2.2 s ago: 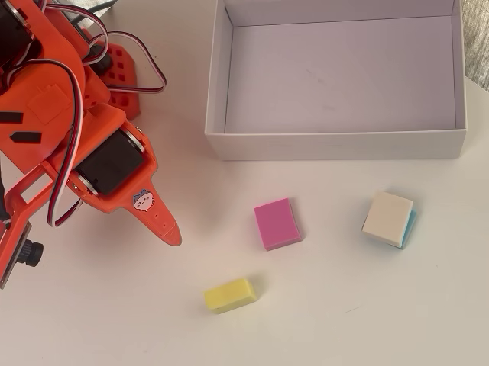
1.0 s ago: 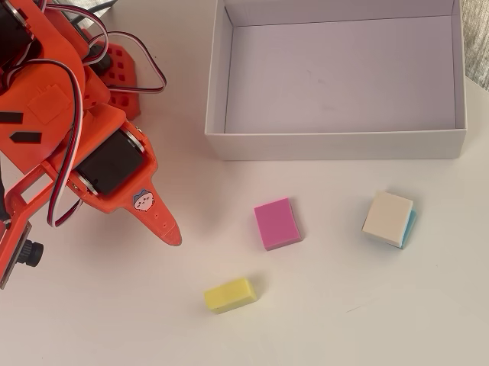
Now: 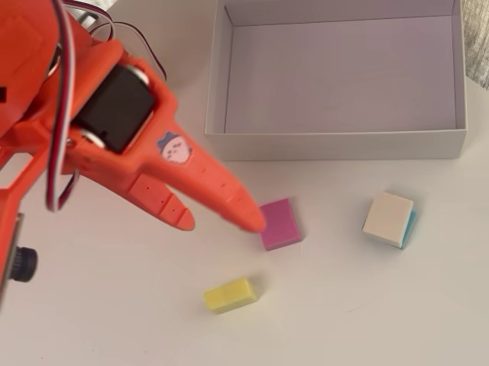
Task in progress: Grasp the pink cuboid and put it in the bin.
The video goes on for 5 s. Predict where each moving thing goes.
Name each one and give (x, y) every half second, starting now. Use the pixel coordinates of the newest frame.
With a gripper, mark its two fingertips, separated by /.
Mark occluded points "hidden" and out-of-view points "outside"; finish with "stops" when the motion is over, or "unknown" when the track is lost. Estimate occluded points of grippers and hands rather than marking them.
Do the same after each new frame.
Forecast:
pink cuboid: (278, 223) (278, 223) (278, 223) (278, 223) (273, 225) (266, 212) (321, 118) (361, 0) (334, 54) (319, 87) (319, 87)
orange gripper: (262, 228)/(192, 227) (320, 178)/(204, 213) (318, 197)/(226, 228) (312, 208)/(229, 234) (301, 221)/(233, 240) (289, 208)/(243, 224) (345, 140)/(281, 154) outside outside (372, 0)/(380, 69) (251, 198)/(238, 211)

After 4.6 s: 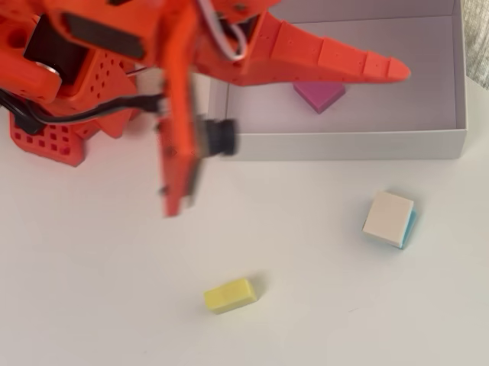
orange gripper: (390, 0)/(408, 73) (216, 247)/(196, 246) (194, 231)/(189, 230) (187, 230)/(183, 229) (181, 230)/(177, 228) stops

